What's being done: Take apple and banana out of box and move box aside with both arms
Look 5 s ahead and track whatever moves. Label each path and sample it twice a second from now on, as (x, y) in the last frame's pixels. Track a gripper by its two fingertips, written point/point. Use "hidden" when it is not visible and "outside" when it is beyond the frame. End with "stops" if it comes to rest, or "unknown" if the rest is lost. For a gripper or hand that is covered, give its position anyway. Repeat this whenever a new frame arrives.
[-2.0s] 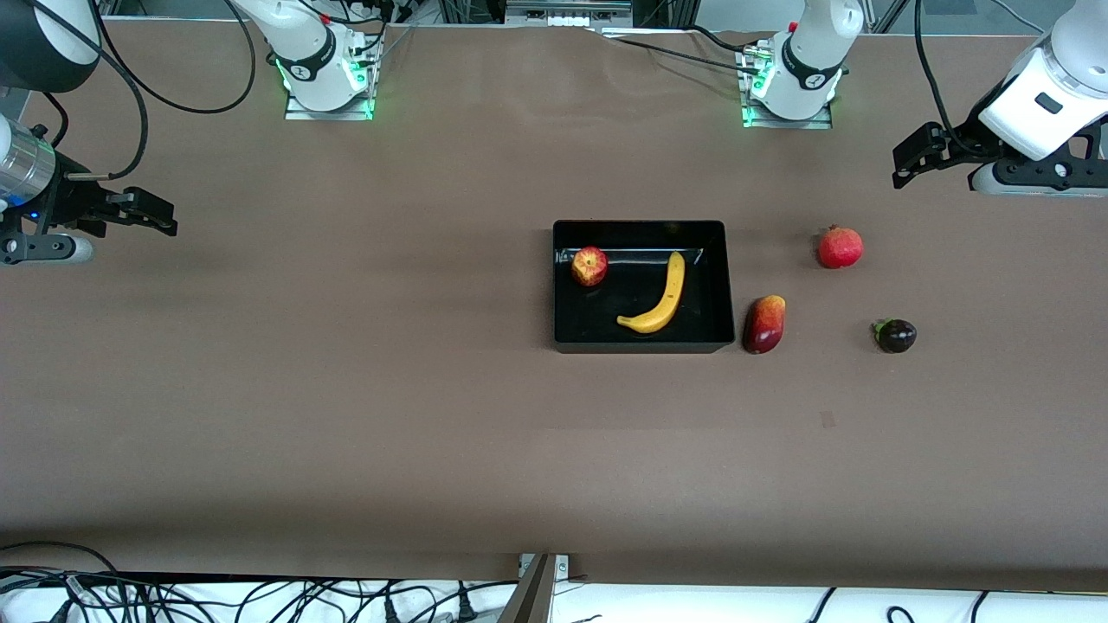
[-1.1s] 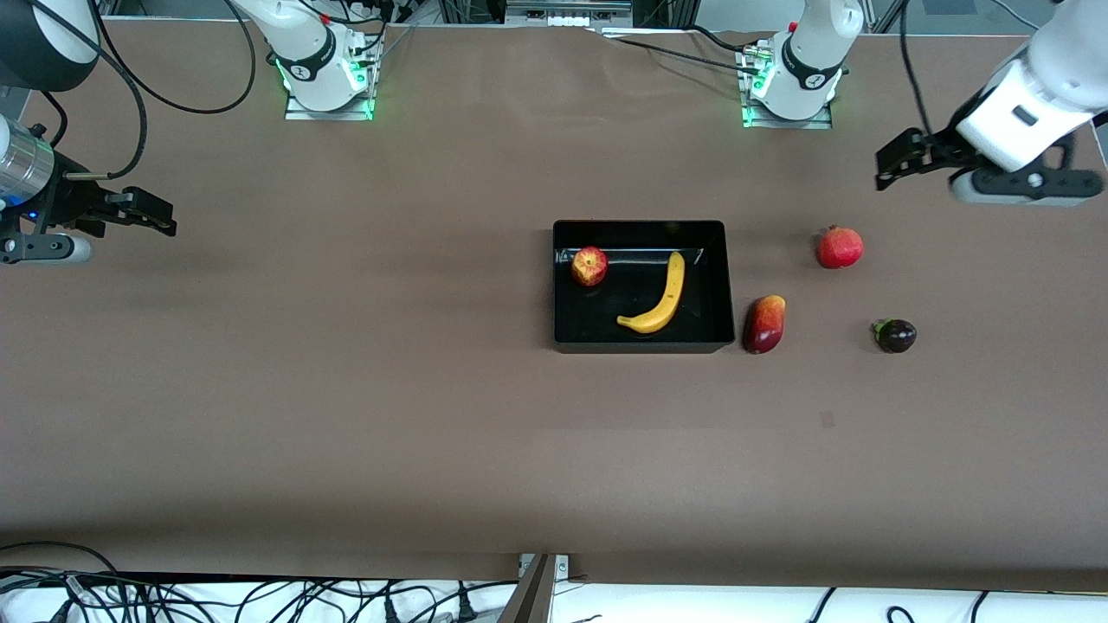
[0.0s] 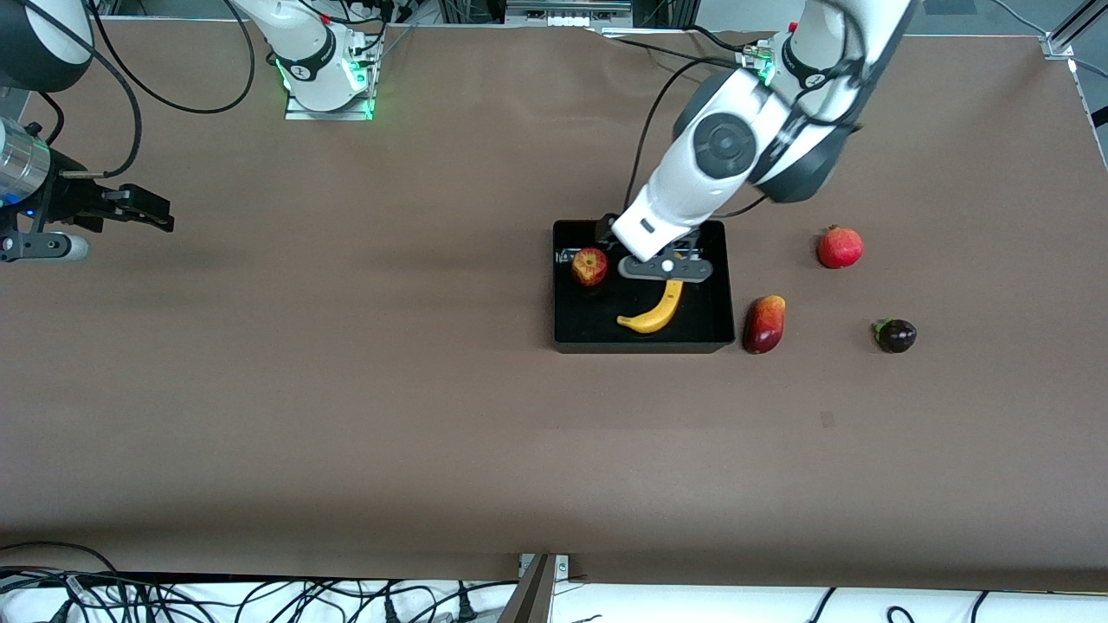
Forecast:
red-yellow apple: (590, 267) hidden hidden hidden hidden (770, 282) (799, 285) stops
robot's left gripper: (608, 245)/(658, 248) (577, 249)/(622, 255) (571, 257)/(614, 263) (573, 264)/(608, 268) (582, 269)/(616, 274) (700, 269)/(739, 278) (795, 274)/(829, 286) (790, 278)/(822, 290) (790, 282)/(831, 298) (757, 258)/(807, 275) (667, 257)/(714, 269)

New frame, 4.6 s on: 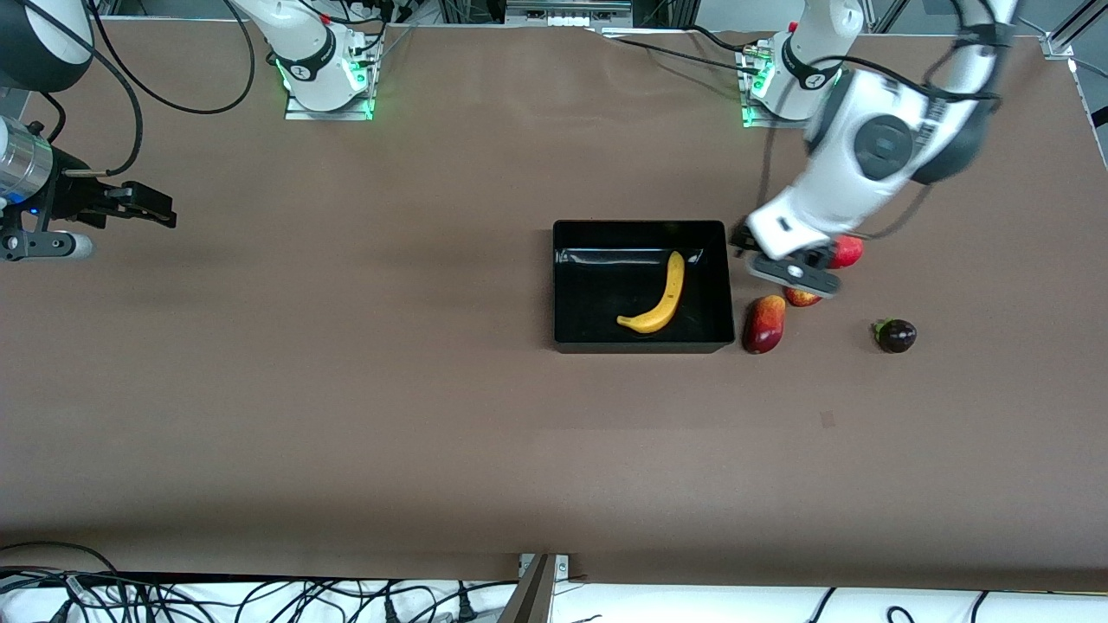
yellow banana: (661, 301) (661, 301) (661, 301) (661, 301) (658, 303) (659, 303) (731, 305) (807, 338) (826, 353) stops
robot's left gripper: (742, 254)/(792, 269) (662, 260)/(708, 272) (646, 269)/(688, 285) (644, 275)/(683, 292) (652, 284)/(674, 294) (665, 290)/(681, 296) (740, 286)/(757, 294) (837, 327)/(852, 337) (832, 345)/(850, 359) (872, 298)/(921, 329) (937, 168)/(1006, 185)
robot's right gripper: (107, 222)/(171, 221) (107, 222)/(171, 221) (107, 222)/(171, 221) (107, 222)/(171, 221) (107, 222)/(171, 221) (107, 222)/(171, 221) (129, 228)/(191, 226) (272, 283)/(328, 276) (465, 295)/(515, 292) (526, 274)/(564, 272) (556, 276)/(560, 276)

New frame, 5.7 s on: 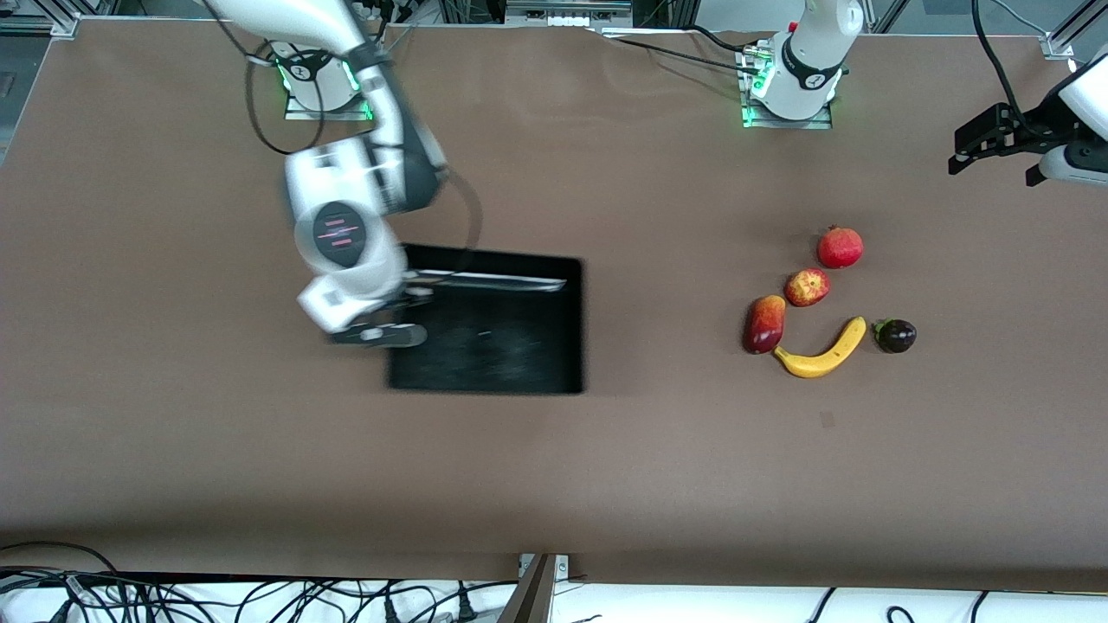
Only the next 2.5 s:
black rectangular box: (487, 322) (357, 334) (317, 324) (323, 316) stops
robot's left gripper: (953, 168)/(1024, 179) (963, 174)/(1036, 185) (968, 180)/(1041, 190) (973, 182)/(1047, 191) stops
robot's right gripper: (394, 303)/(396, 303) (243, 313)/(246, 313) (234, 309)/(237, 309) (217, 307)/(240, 305) (137, 265)/(193, 261) (115, 246)/(178, 241)

